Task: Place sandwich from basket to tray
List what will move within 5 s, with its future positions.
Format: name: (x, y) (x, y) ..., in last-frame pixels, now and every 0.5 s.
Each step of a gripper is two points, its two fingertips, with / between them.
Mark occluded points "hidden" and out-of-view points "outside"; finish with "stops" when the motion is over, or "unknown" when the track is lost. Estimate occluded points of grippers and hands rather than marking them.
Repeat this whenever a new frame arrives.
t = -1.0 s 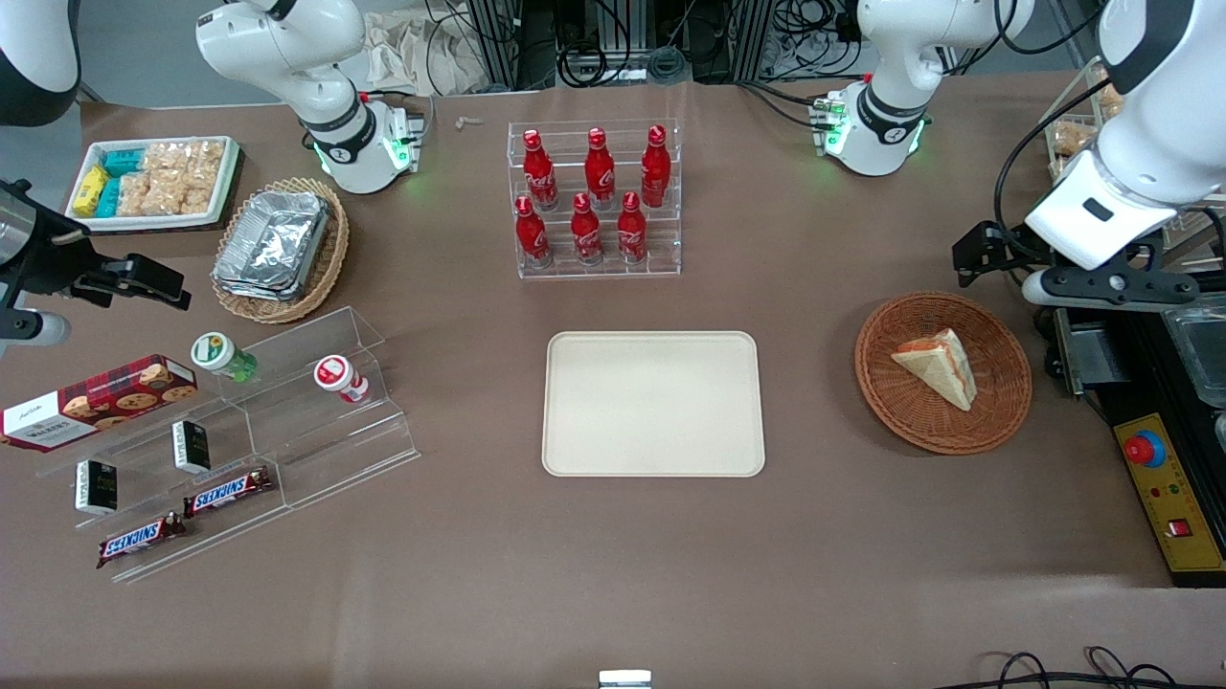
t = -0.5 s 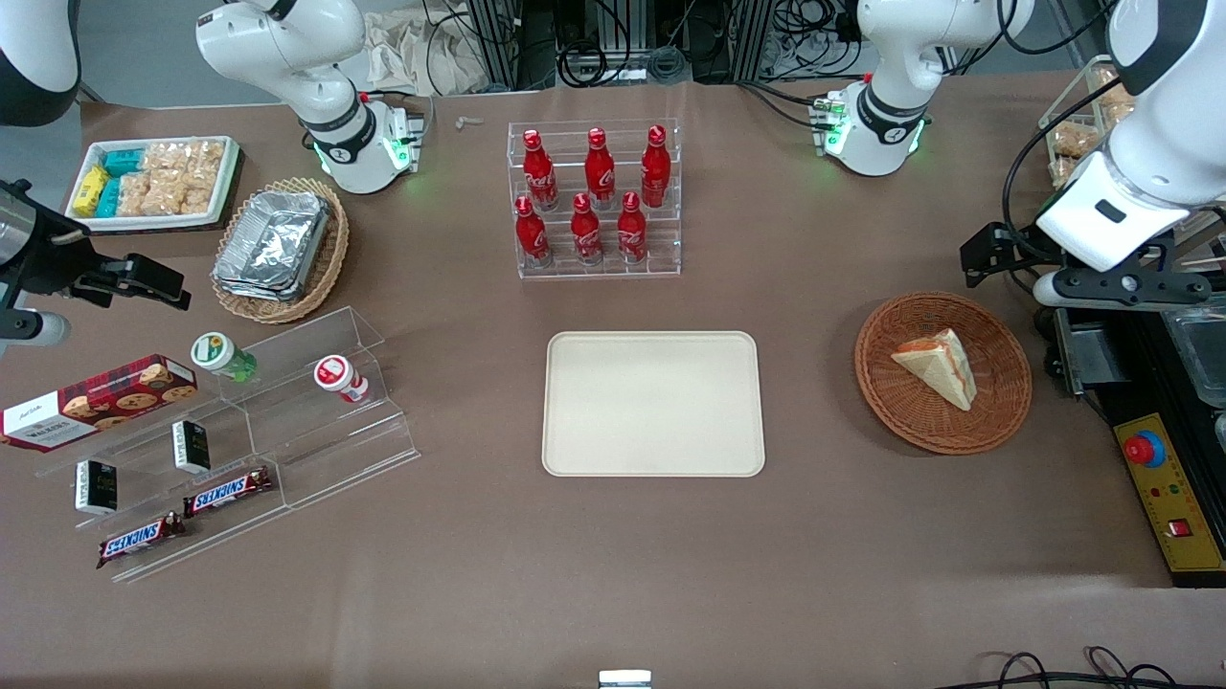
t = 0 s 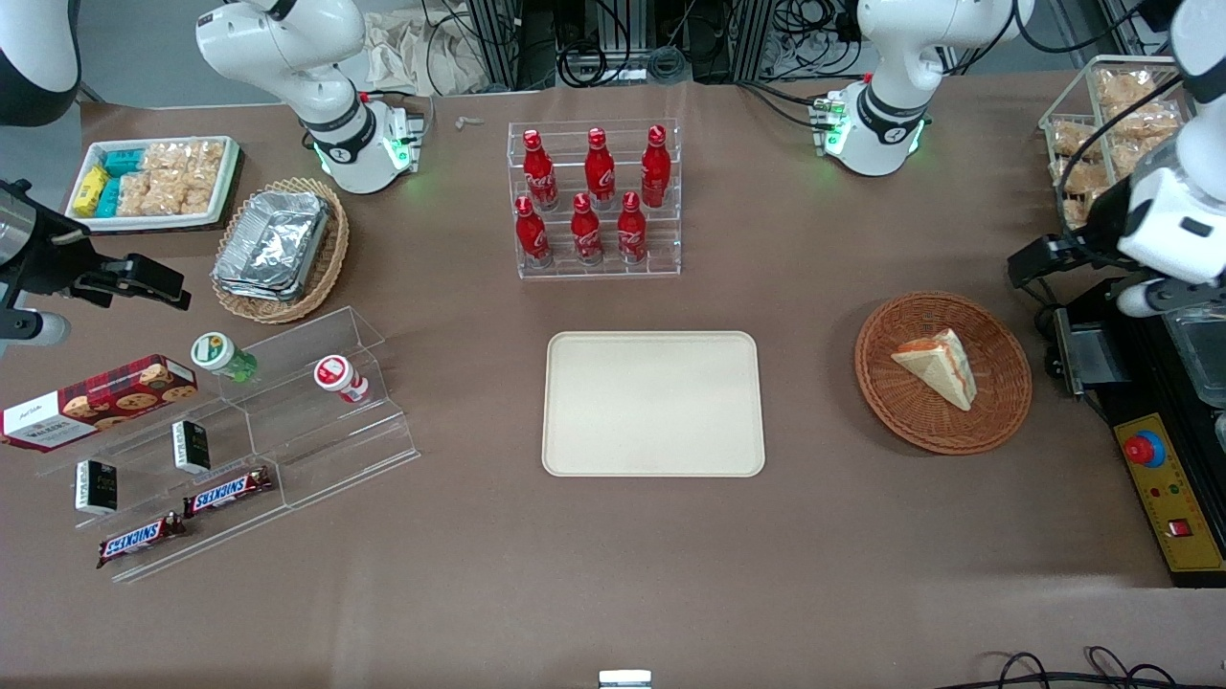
triangular sandwich: (939, 366) (939, 366) (939, 366) (939, 366) (939, 366) (939, 366) (943, 364) (949, 362) (955, 360) (925, 340) (866, 341)
gripper: (1016, 282)/(1087, 263) (1013, 268)/(1070, 239) (988, 293)/(1036, 259) (971, 324)/(1014, 288) (951, 354)/(987, 315) (937, 366)/(969, 326) (929, 372)/(960, 333) (930, 373)/(958, 337) (947, 365)/(960, 349) (949, 325)/(960, 318) (854, 326)/(867, 323)

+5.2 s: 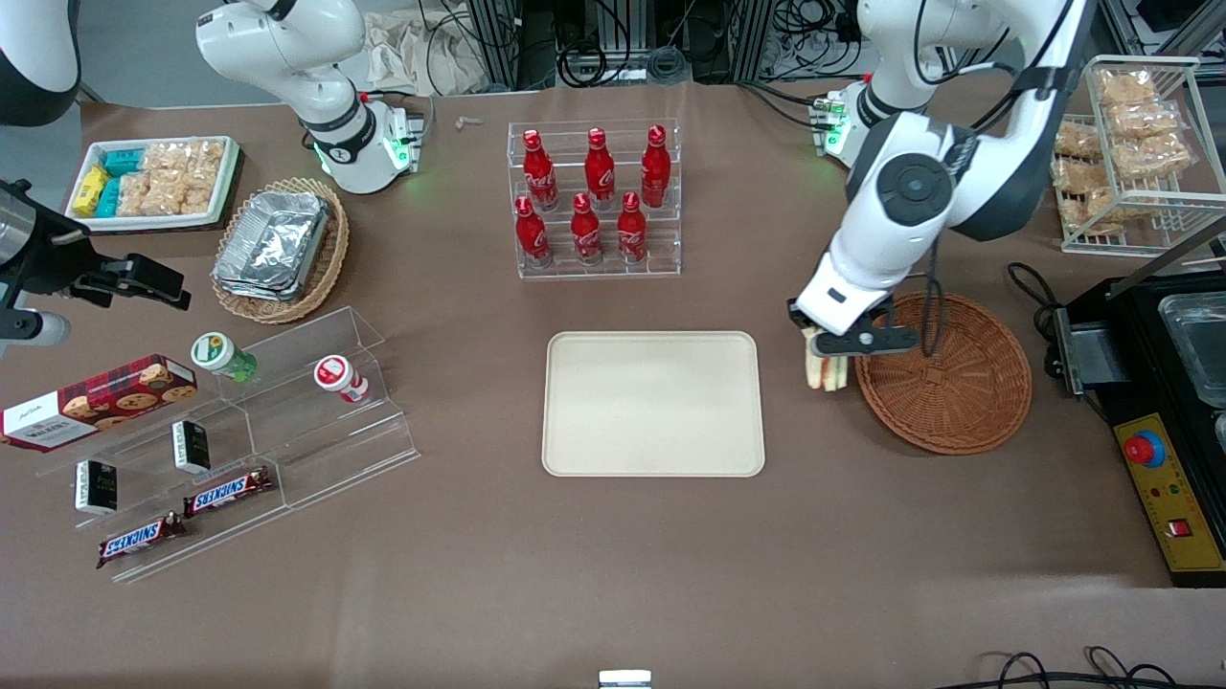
triangular sandwich: (828, 352) (782, 365) (758, 379) (742, 392) (735, 396) stops
gripper: (816, 331)/(829, 330) (772, 343)/(784, 343) (745, 359)/(757, 360) (737, 380)/(749, 381) (730, 382)/(741, 383) (726, 387)/(748, 389) (713, 390)/(765, 394) (750, 394)/(811, 391) (821, 353)/(889, 353) (925, 316)/(999, 317) (995, 261)/(1072, 263)

